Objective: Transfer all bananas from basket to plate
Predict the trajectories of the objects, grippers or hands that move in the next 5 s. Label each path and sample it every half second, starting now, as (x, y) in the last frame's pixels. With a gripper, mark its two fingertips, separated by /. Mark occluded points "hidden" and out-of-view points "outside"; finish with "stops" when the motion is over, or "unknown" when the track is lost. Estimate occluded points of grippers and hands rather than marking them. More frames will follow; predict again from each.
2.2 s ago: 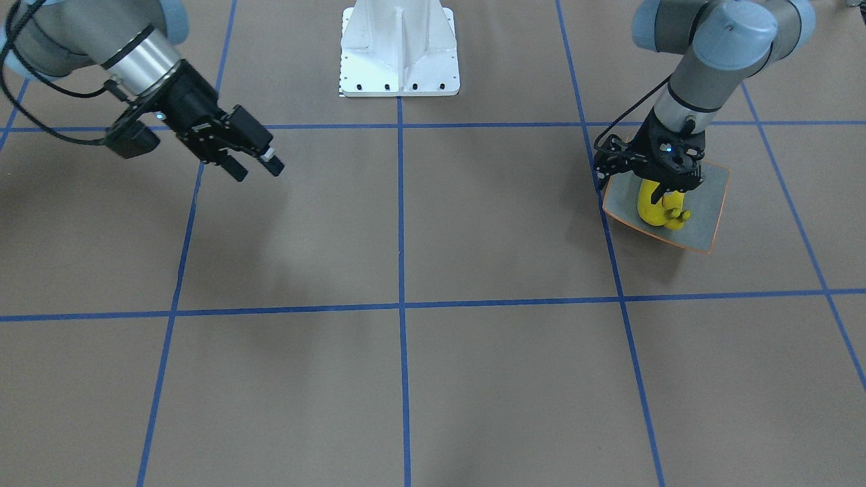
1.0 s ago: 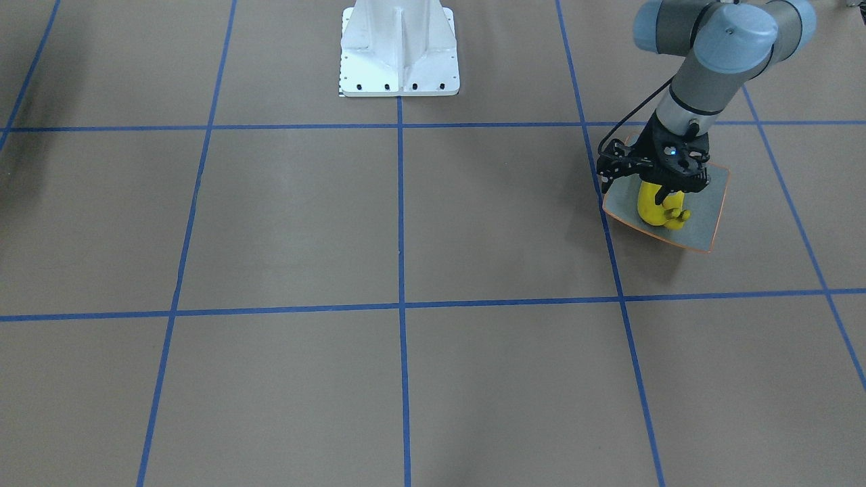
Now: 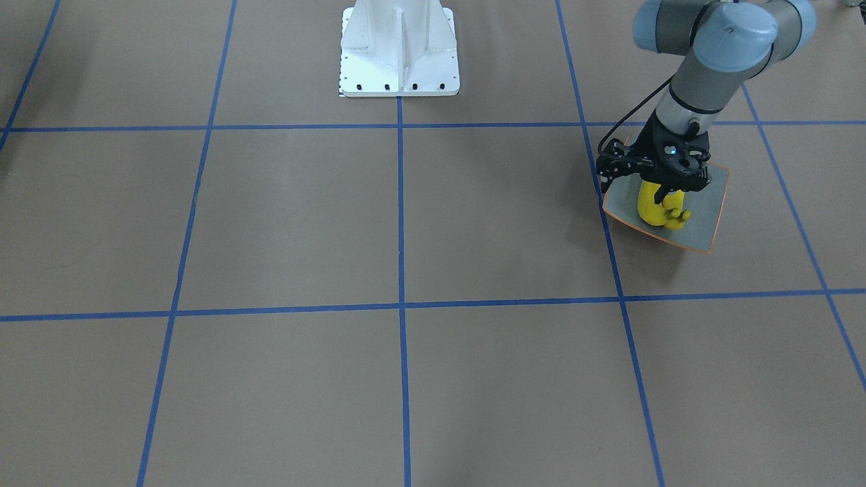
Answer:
yellow banana: hidden hidden hidden hidden hidden hidden hidden (8, 246) (133, 254) (254, 247) (340, 205)
robot's left gripper: (654, 201)/(605, 191) (653, 200)/(604, 189) (652, 199)/(603, 188) (652, 199)/(603, 188) (650, 198)/(601, 188) (644, 198)/(595, 188) (634, 204)/(585, 193) (601, 222)/(551, 213) (566, 224)/(516, 215) (536, 229)/(488, 218) (507, 215)/(458, 201)
robot's right gripper: outside outside outside outside outside outside outside outside (148, 249)/(137, 248) (283, 209)/(271, 211) (358, 165)/(345, 171)

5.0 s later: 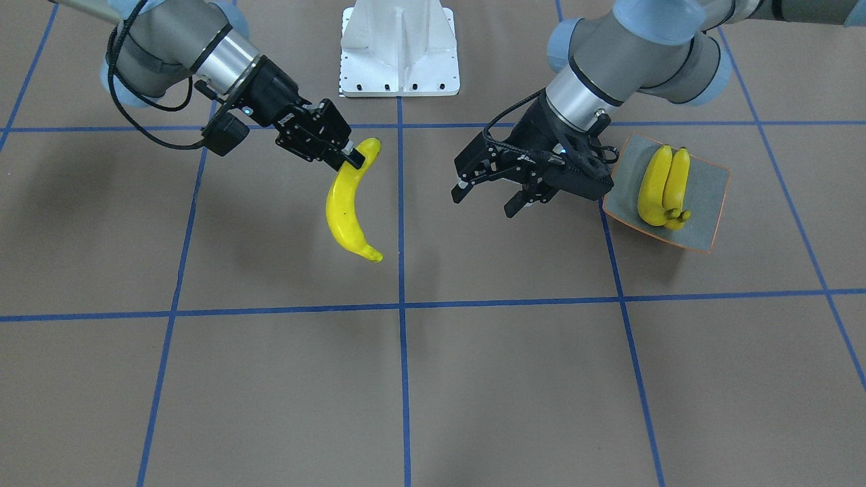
yellow banana: (346, 202) (392, 174) (405, 171) (414, 170) (415, 169) (415, 167) (419, 165) (511, 190) (593, 208) (664, 206) (734, 201)
robot's left gripper: (504, 213)/(456, 199) (475, 199)/(425, 182) (450, 183)/(401, 168) (440, 173)/(393, 160) (433, 170)/(389, 158) (416, 167)/(394, 162) (418, 167)/(398, 162) (502, 186)/(484, 181) (610, 209)/(590, 205) (718, 199)/(694, 198) (737, 202)/(713, 202)
robot's right gripper: (362, 163)/(349, 169) (400, 136)/(386, 145) (420, 128)/(405, 138) (421, 129)/(407, 140) (423, 127)/(408, 138) (423, 124)/(408, 136) (415, 109)/(383, 136) (365, 130)/(335, 153) (337, 158)/(307, 176) (330, 174)/(300, 189) (329, 182)/(299, 195)

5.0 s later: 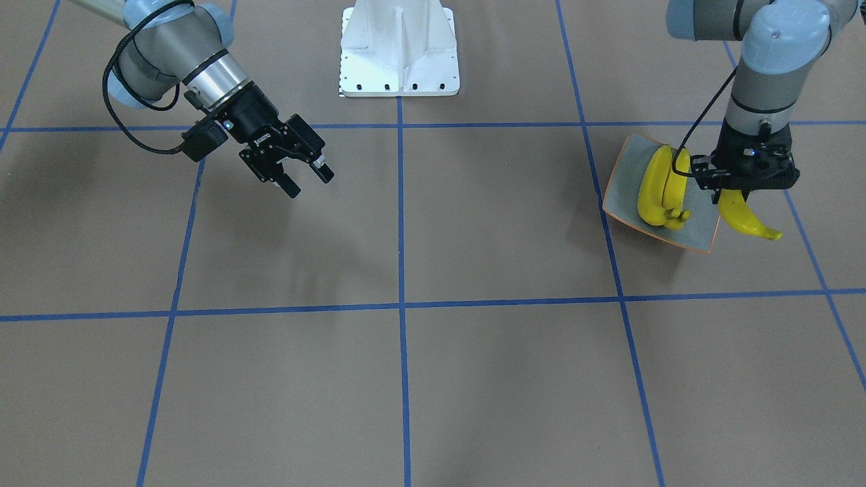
yellow banana: (739, 200) (724, 200) (712, 198) (704, 193) (697, 188) stops
robot's left gripper: (735, 202)/(711, 202) (721, 203)/(698, 202) (715, 201)/(694, 200) (720, 202)/(690, 202) (722, 202)/(668, 199) (696, 187)/(641, 181) (681, 182)/(626, 176) (679, 183)/(625, 177) stops
robot's right gripper: (329, 182)/(299, 196) (329, 184)/(299, 197) (329, 184)/(299, 198) (330, 184)/(299, 198) (326, 185)/(296, 198) (269, 196)/(239, 206) (163, 217)/(127, 221) (25, 235)/outside outside outside outside

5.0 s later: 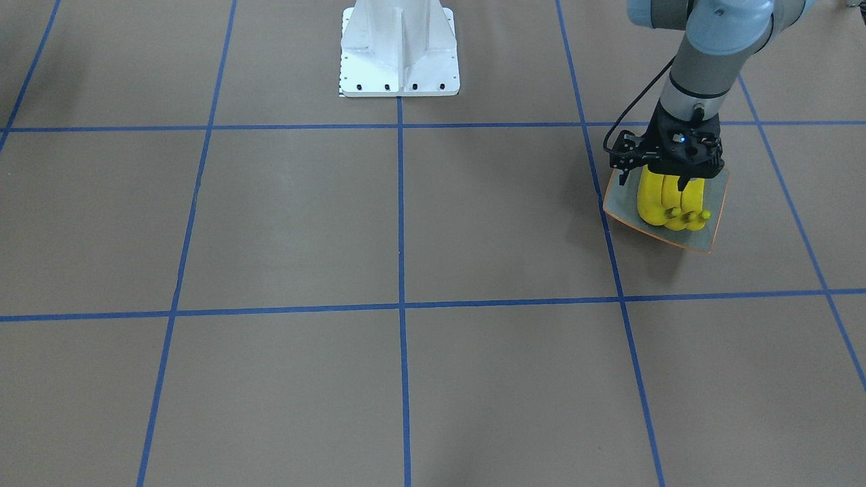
yellow banana: hidden hidden hidden hidden hidden hidden hidden hidden (213, 262) (294, 235) (343, 209)
robot's left gripper: (677, 188)/(624, 183) (678, 188)/(624, 182) (678, 188)/(624, 182) (678, 187)/(624, 181) (676, 186)/(623, 181) (664, 193)/(610, 188) (618, 206)/(565, 202) (572, 226)/(522, 221) (546, 225)/(496, 218) (524, 220)/(475, 210) (500, 209)/(451, 195)
robot's right gripper: outside outside outside outside outside outside outside (92, 250)/(77, 253) (232, 237)/(215, 239) (316, 202)/(303, 208) (355, 178)/(342, 186)

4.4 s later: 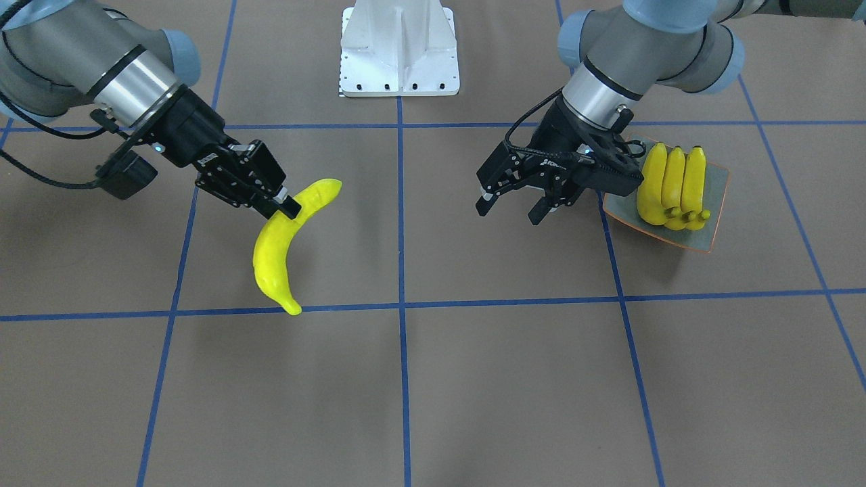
yellow banana: (280, 242) (329, 216) (366, 197) (383, 190) (400, 183) (407, 179) (408, 178) (410, 177) (455, 168) (505, 158) (554, 148)
robot's left gripper: (530, 222)/(481, 212) (507, 212)/(459, 200) (469, 203)/(420, 188) (439, 200)/(388, 185) (432, 196)/(383, 183) (428, 190)/(380, 177) (422, 188)/(378, 176) (408, 187)/(389, 182) (420, 186)/(401, 181) (497, 174)/(477, 172) (552, 164)/(531, 166)
robot's right gripper: (296, 213)/(282, 218) (344, 184)/(331, 192) (379, 166)/(366, 175) (405, 148)/(392, 159) (409, 146)/(395, 159) (409, 150)/(394, 163) (411, 147)/(396, 160) (410, 146)/(394, 160) (398, 128)/(363, 162) (366, 145)/(332, 174) (348, 162)/(313, 188)

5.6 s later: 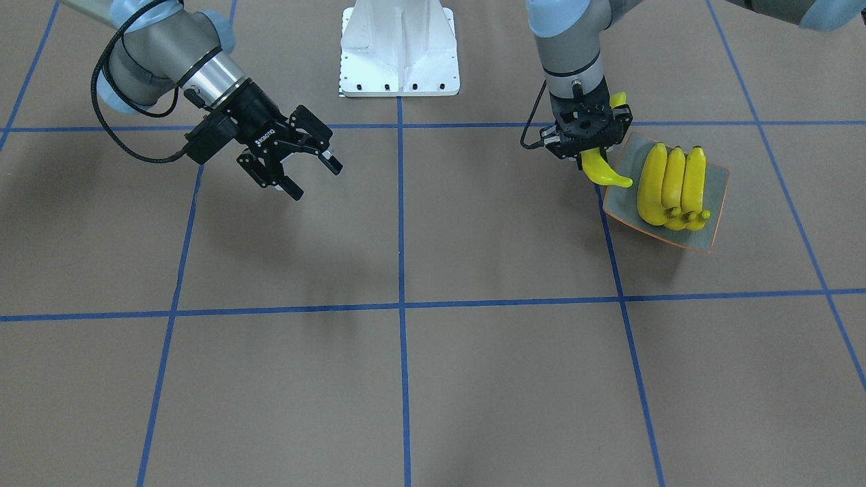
yellow banana: (601, 146) (631, 155) (638, 159) (644, 162) (645, 165) (642, 168) stops
robot's left gripper: (614, 162)/(594, 168) (636, 171)/(616, 178) (641, 178)/(622, 185) (651, 182)/(632, 188) (653, 183)/(635, 190) (654, 184)/(635, 191) (668, 177)/(623, 195) (653, 188)/(604, 203) (620, 199)/(567, 204) (684, 200)/(624, 194) (799, 217)/(735, 204)
robot's right gripper: (335, 174)/(300, 197) (327, 180)/(292, 203) (326, 181)/(291, 203) (327, 182)/(291, 203) (327, 182)/(291, 204) (327, 181)/(292, 203) (328, 179)/(292, 201) (321, 180)/(285, 202) (250, 200)/(213, 219) (118, 214)/(74, 232) (32, 235)/outside

